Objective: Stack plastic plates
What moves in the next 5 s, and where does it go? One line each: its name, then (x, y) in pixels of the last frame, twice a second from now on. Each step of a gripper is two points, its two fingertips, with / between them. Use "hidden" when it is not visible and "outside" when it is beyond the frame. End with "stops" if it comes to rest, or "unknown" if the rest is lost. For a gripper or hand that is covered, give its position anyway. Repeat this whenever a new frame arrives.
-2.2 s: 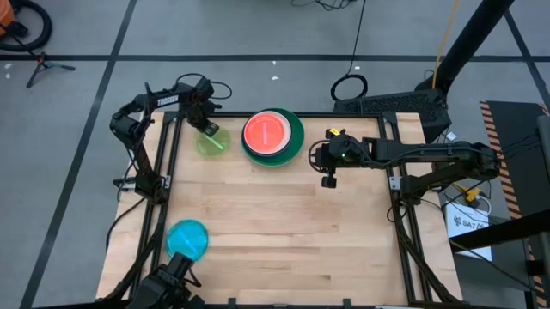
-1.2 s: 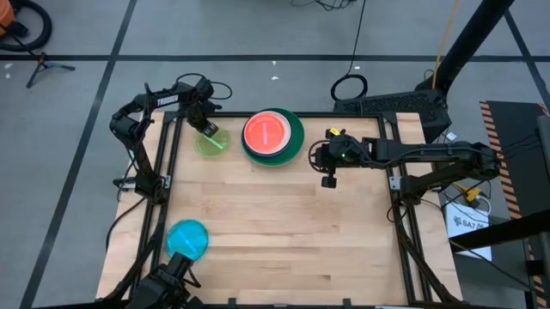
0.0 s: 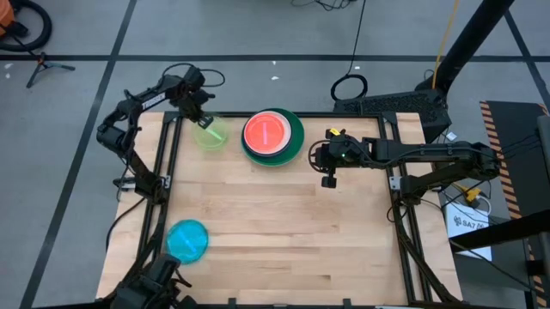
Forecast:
translucent light green plate: (211, 133) (223, 120) (244, 115) (261, 125) (264, 127) (266, 130) (266, 133) stops
robot's left gripper: (198, 121)/(198, 121) (197, 109)/(197, 109) (227, 105)/(227, 105) (244, 114)/(244, 114) (252, 120)/(252, 120) (250, 118)/(250, 118) (249, 117)/(251, 119) (254, 127)/(256, 130) (262, 140)/(264, 143) (262, 134)/(264, 138) (247, 151)/(248, 155)

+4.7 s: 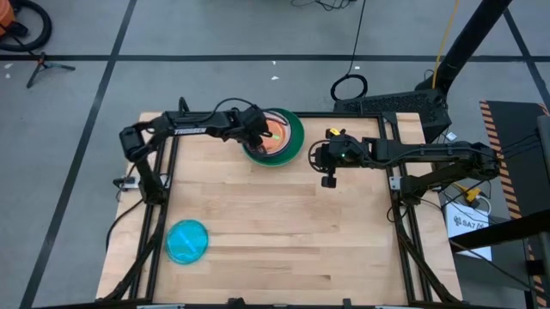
robot's left gripper: (260, 137)/(262, 140) (238, 166)/(238, 170) (229, 201)/(228, 205) (216, 217)/(214, 221) (205, 219)/(203, 224) (202, 219)/(200, 223) (199, 221)/(198, 226) (201, 224)/(200, 228) stops

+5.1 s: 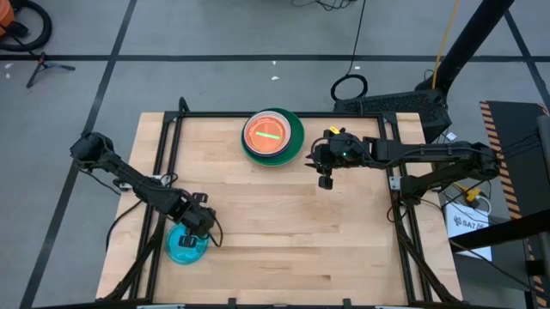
translucent blue plate: (187, 241) (186, 242) (185, 243) (184, 245) (191, 244) (205, 231) (213, 219) stops
robot's left gripper: (205, 221)/(203, 229) (205, 225)/(203, 233) (206, 226)/(203, 234) (204, 228)/(201, 235) (203, 229)/(201, 233) (209, 211)/(209, 214) (212, 197)/(213, 200) (223, 192)/(224, 196) (224, 196)/(225, 199) (219, 197)/(219, 201) (218, 196)/(219, 199)

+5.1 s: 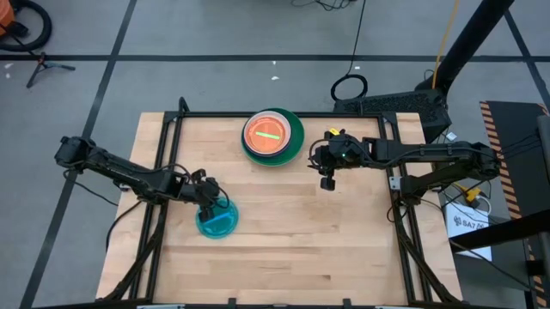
translucent blue plate: (217, 218) (217, 218) (217, 218) (217, 219) (217, 220) (218, 219) (222, 218) (230, 215) (242, 186) (254, 145) (263, 127)
robot's left gripper: (219, 196)/(219, 199) (219, 194)/(220, 198) (217, 192)/(219, 200) (216, 195)/(218, 203) (217, 198)/(218, 204) (218, 200)/(219, 202) (218, 200)/(218, 200) (224, 198)/(224, 198) (237, 178)/(237, 178) (239, 126)/(239, 126) (251, 112)/(251, 112)

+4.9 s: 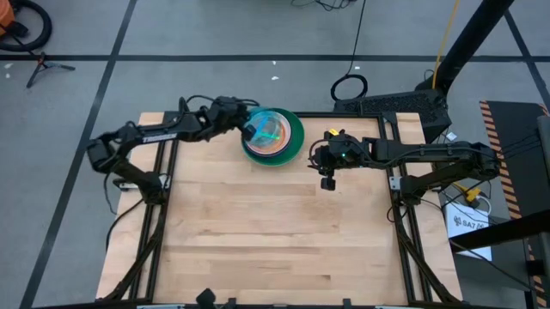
robot's left gripper: (249, 112)/(249, 112) (253, 114)/(253, 114) (252, 117)/(253, 118) (250, 116)/(255, 120) (259, 130)/(263, 136) (247, 152)/(249, 159) (233, 164)/(234, 171) (222, 171)/(222, 178) (217, 172)/(217, 179) (217, 174)/(217, 181) (218, 176)/(218, 183)
robot's right gripper: (308, 165)/(309, 159) (309, 165)/(310, 160) (309, 165)/(310, 160) (309, 165)/(310, 160) (312, 169)/(312, 163) (322, 170)/(322, 165) (334, 176)/(334, 172) (341, 177)/(342, 173) (348, 176)/(349, 171) (343, 179)/(343, 175) (342, 178)/(342, 174)

